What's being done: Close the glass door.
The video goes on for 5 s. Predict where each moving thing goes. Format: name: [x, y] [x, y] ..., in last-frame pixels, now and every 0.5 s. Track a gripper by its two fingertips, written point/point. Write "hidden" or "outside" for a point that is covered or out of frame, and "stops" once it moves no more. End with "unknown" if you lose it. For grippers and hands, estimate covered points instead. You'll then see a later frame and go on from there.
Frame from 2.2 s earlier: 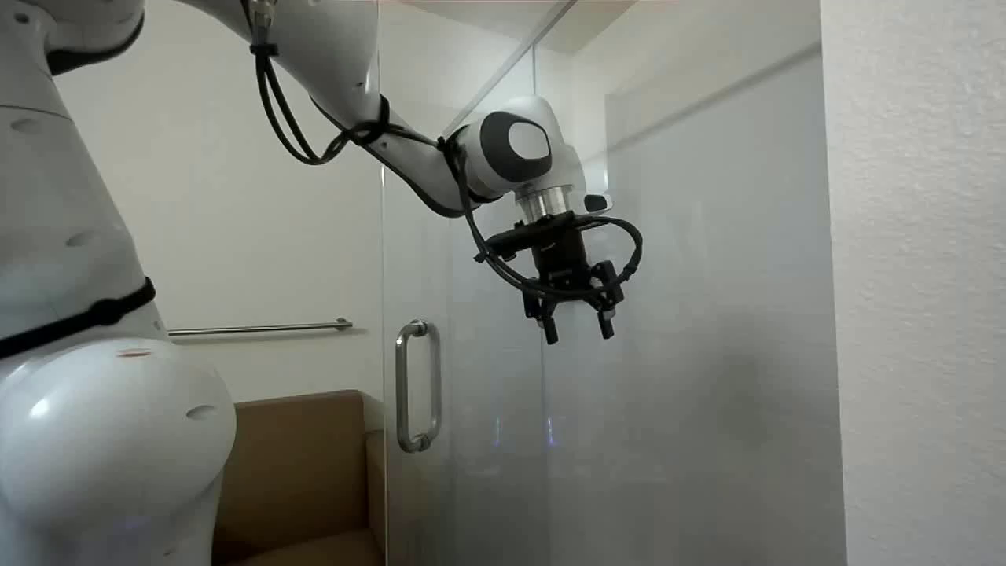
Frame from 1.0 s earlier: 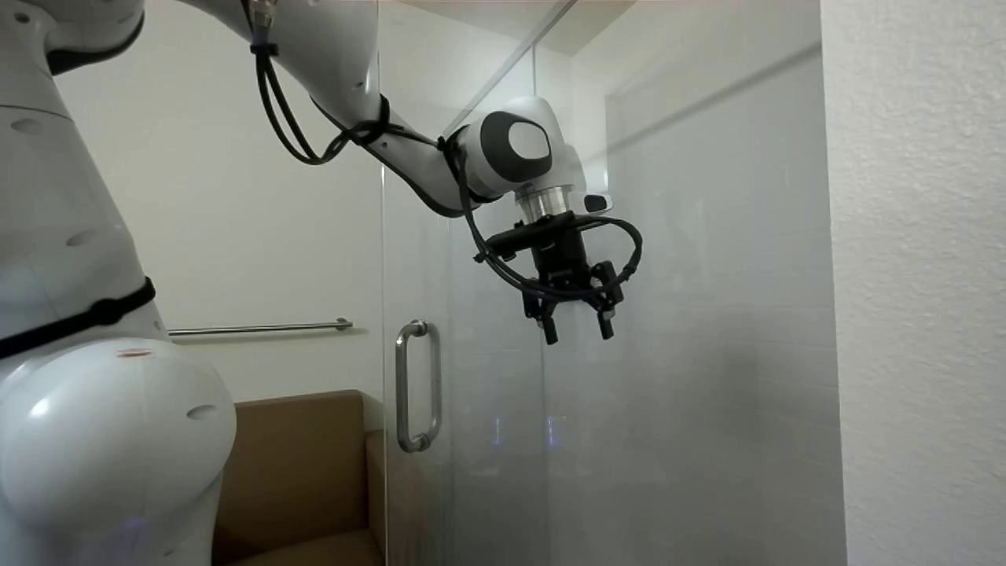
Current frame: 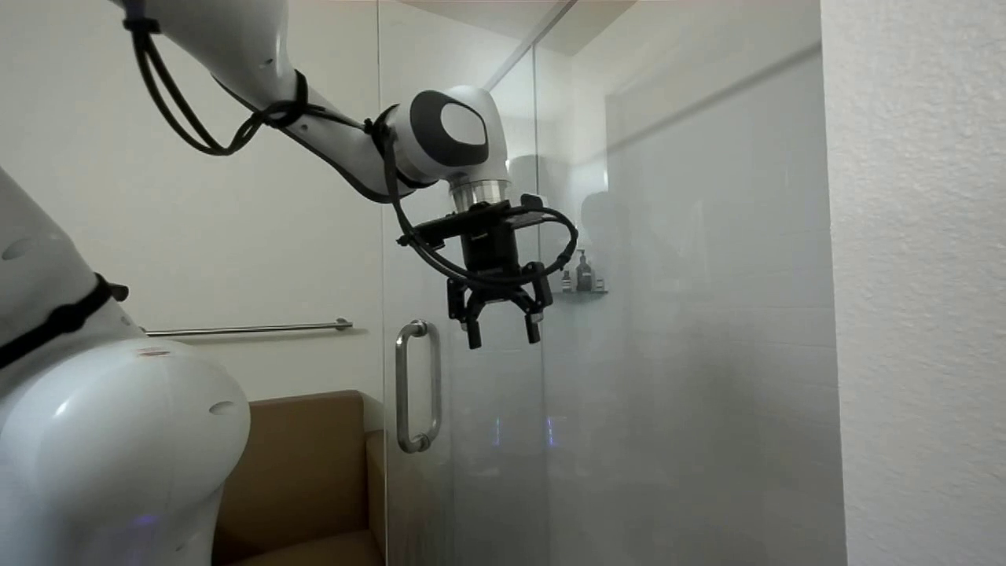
gripper: [535, 343]/[481, 349] [480, 318]/[428, 319] [481, 287]/[432, 289] [494, 253]/[450, 251] [505, 239]/[463, 236] [509, 244]/[468, 241] [513, 255]/[473, 251] [515, 274]/[477, 270] [519, 292]/[482, 288] [525, 304]/[489, 301] [527, 307]/[493, 305]

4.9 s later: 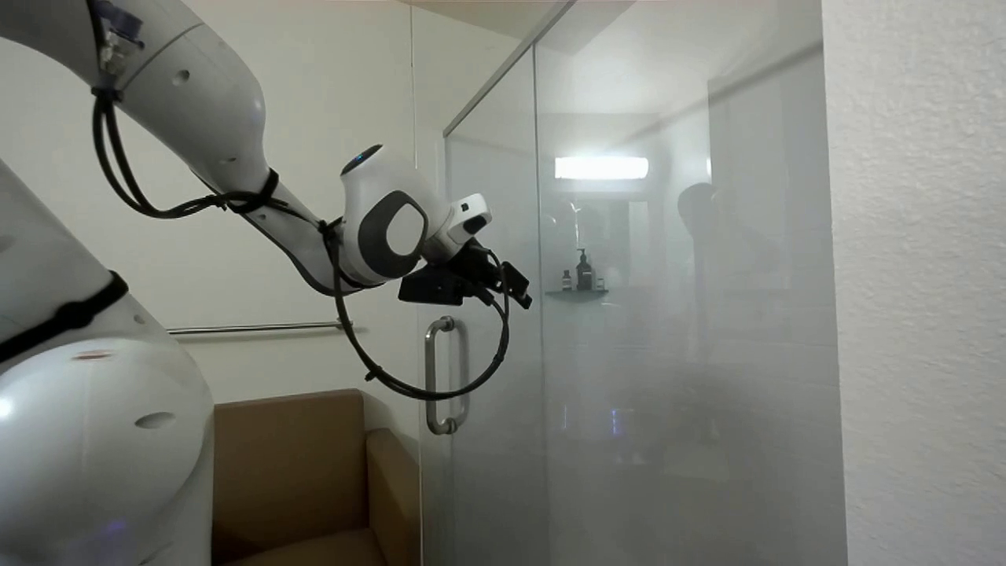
glass shower door: [626, 285] [630, 285] [635, 285] [639, 285] [644, 285] [651, 285] [662, 285] [673, 285] [680, 285] stops
gripper: [526, 307]/[492, 304] [530, 311]/[498, 309] [535, 321]/[506, 321] [541, 331]/[514, 332] [546, 338]/[521, 342] [554, 346]/[531, 352] [565, 345]/[544, 353] [578, 340]/[559, 351] [591, 338]/[572, 350] [591, 332]/[569, 341] [580, 341]/[552, 348]

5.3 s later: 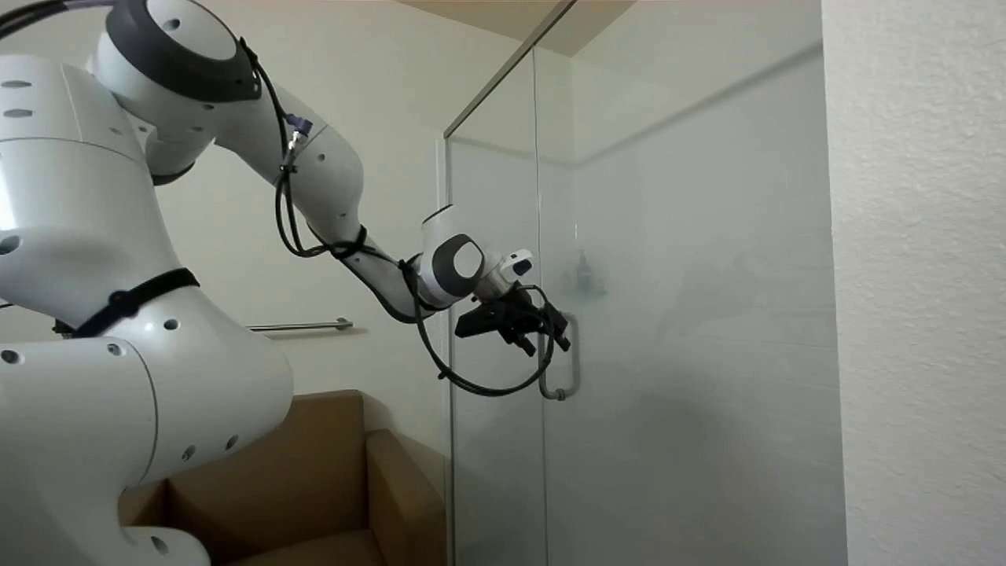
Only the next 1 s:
gripper: [566, 348]/[535, 353] [520, 375]/[486, 372] [467, 383]/[430, 374]

